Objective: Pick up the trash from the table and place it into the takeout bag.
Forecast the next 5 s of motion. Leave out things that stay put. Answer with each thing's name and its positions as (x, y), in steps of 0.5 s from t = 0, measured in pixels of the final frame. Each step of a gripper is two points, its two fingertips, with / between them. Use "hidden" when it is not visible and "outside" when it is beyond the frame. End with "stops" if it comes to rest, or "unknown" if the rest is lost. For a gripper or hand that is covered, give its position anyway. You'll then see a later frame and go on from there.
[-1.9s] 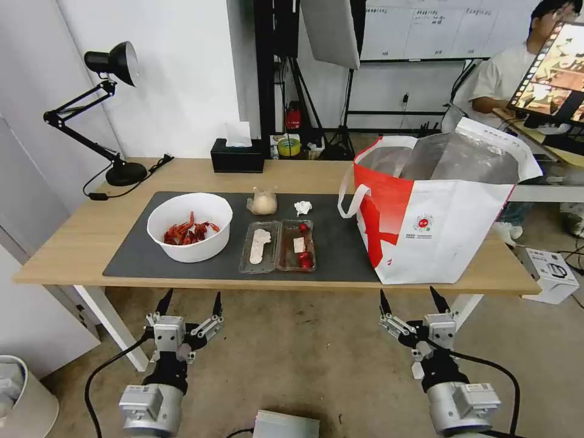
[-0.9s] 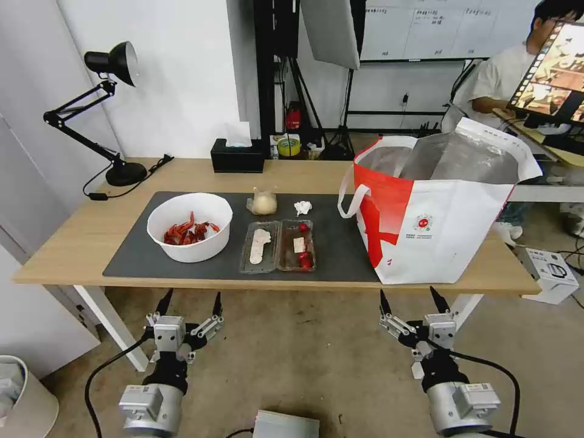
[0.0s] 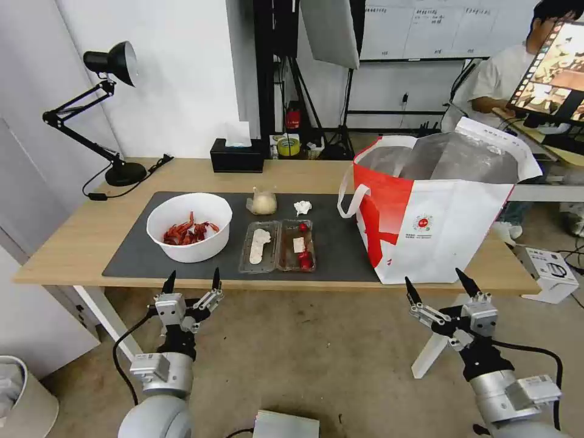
robot's left gripper: (174, 274)/(218, 269) (173, 281)/(217, 275) (188, 288)/(228, 282) (218, 287)/(250, 273) (244, 290)/(272, 269) (253, 283)/(281, 262) (265, 282)/(292, 260) (266, 279)/(292, 257) (268, 278)/(292, 255) (265, 275)/(288, 251) (263, 268)/(284, 242)
robot's right gripper: (457, 272)/(407, 280) (457, 276)/(406, 284) (446, 281)/(399, 288) (439, 285)/(393, 291) (435, 285)/(391, 290) (435, 286)/(391, 291) (438, 288)/(393, 292) (437, 291)/(392, 295) (437, 292)/(393, 296) stops

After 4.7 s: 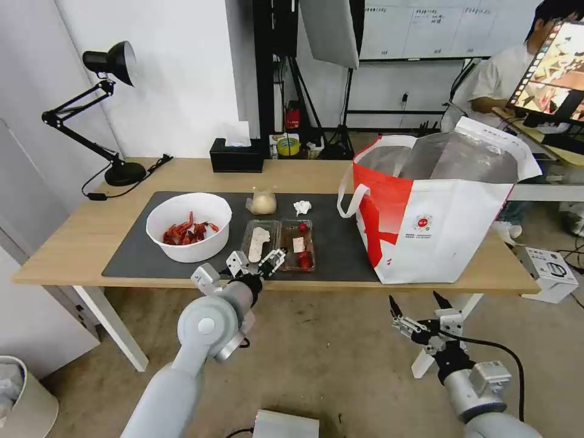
clear plastic clamshell food container: (278, 245) (278, 242) (284, 240) (292, 243) stops
robot's left gripper: (265, 272)/(287, 247) (259, 263)/(280, 238) (258, 249)/(278, 224) (274, 247)/(295, 223) (283, 251)/(311, 233) (265, 241)/(300, 237) (270, 229)/(306, 242) (286, 234)/(308, 245) (291, 249)/(294, 251) (288, 252)/(289, 252) (288, 251)/(289, 251)
robot's right gripper: (435, 295)/(391, 299) (434, 296)/(390, 300) (435, 298)/(391, 302) (441, 297)/(395, 301) (458, 300)/(409, 303) (444, 294)/(395, 299) (415, 288)/(376, 286) (377, 275)/(349, 268) (372, 257)/(345, 245) (349, 243)/(325, 228) (329, 244)/(303, 229)

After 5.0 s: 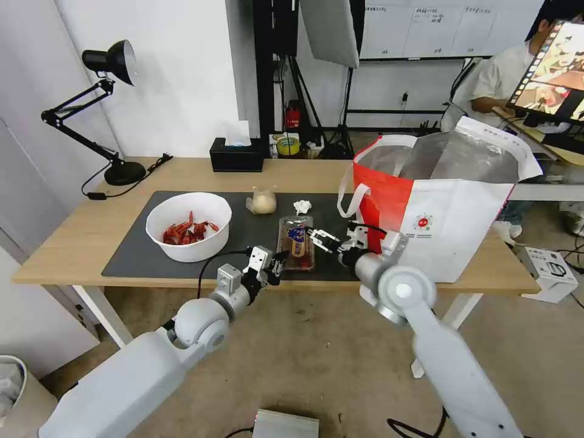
clear plastic clamshell food container: (296, 244) (296, 244) (296, 244) (296, 244) (295, 244) (293, 244) (291, 244) (290, 244) (293, 235) (298, 223) (304, 211)
robot's left gripper: (289, 252)/(289, 252) (290, 251)/(290, 251) (291, 251)/(291, 251) (290, 252)/(290, 252) (290, 253)/(290, 253) (289, 253)/(289, 253) (288, 252)/(288, 252) (288, 252)/(288, 252) (270, 253)/(270, 253) (244, 244)/(254, 247) (220, 248)/(249, 254)
robot's right gripper: (331, 244)/(305, 229) (321, 243)/(295, 229) (317, 241)/(291, 227) (309, 238)/(282, 225) (307, 245)/(280, 232) (302, 247)/(277, 236) (297, 246)/(286, 241) (295, 243)/(295, 243) (296, 242)/(296, 242) (293, 231)/(293, 231) (306, 208)/(306, 207)

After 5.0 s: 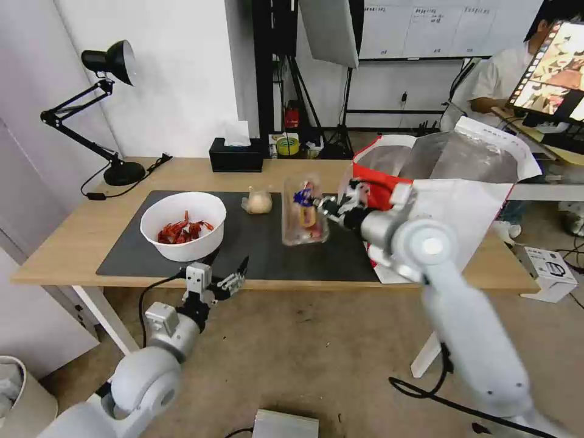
clear plastic clamshell food container: (304, 210) (368, 158) (419, 137) (446, 141) (453, 143) (447, 144) (441, 145) (443, 154) hidden hidden hidden
robot's left gripper: (217, 251)/(248, 257) (211, 261)/(250, 269) (224, 263)/(262, 272) (229, 262)/(266, 271) (229, 262)/(267, 271) (230, 265)/(268, 274) (230, 265)/(268, 274) (231, 266)/(269, 275) (232, 266)/(270, 275) (229, 262)/(267, 270) (226, 259)/(264, 267)
robot's right gripper: (309, 203)/(309, 203) (356, 148)/(356, 148) (450, 123)/(450, 123) (469, 125)/(469, 125) (461, 141)/(461, 141) (458, 121)/(457, 121) (451, 135)/(451, 135) (453, 146)/(453, 145) (451, 153)/(442, 147) (471, 142)/(435, 135) (431, 147)/(387, 158)

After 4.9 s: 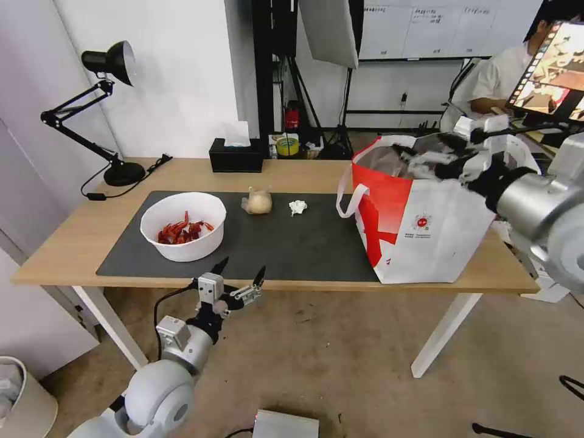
robot's left gripper: (227, 260)/(265, 268) (224, 256)/(263, 265) (220, 259)/(260, 267) (212, 274)/(250, 282) (195, 272)/(234, 280) (188, 275)/(227, 282) (193, 272)/(232, 280) (189, 271)/(228, 279) stops
robot's right gripper: (440, 138)/(395, 147) (398, 204)/(360, 217) (393, 240)/(355, 257) (393, 268)/(357, 284) (397, 272)/(360, 283) (396, 275)/(360, 284) (356, 259)/(323, 270) (326, 246)/(292, 251) (319, 232)/(285, 233) (311, 223)/(276, 221) (309, 214)/(275, 210)

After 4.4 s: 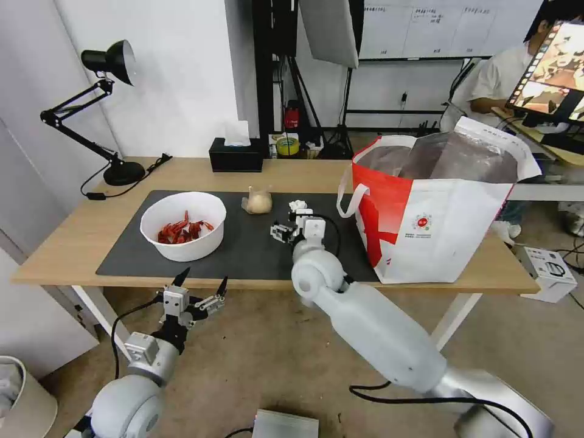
robot's right gripper: (312, 225)/(277, 223) (309, 215)/(275, 212) (308, 215)/(275, 212) (311, 211)/(278, 207) (317, 203)/(285, 200) (326, 199)/(293, 197) (331, 204)/(299, 201) (330, 205)/(298, 202) (328, 201)/(296, 200) (326, 201)/(294, 202) (323, 201)/(292, 204)

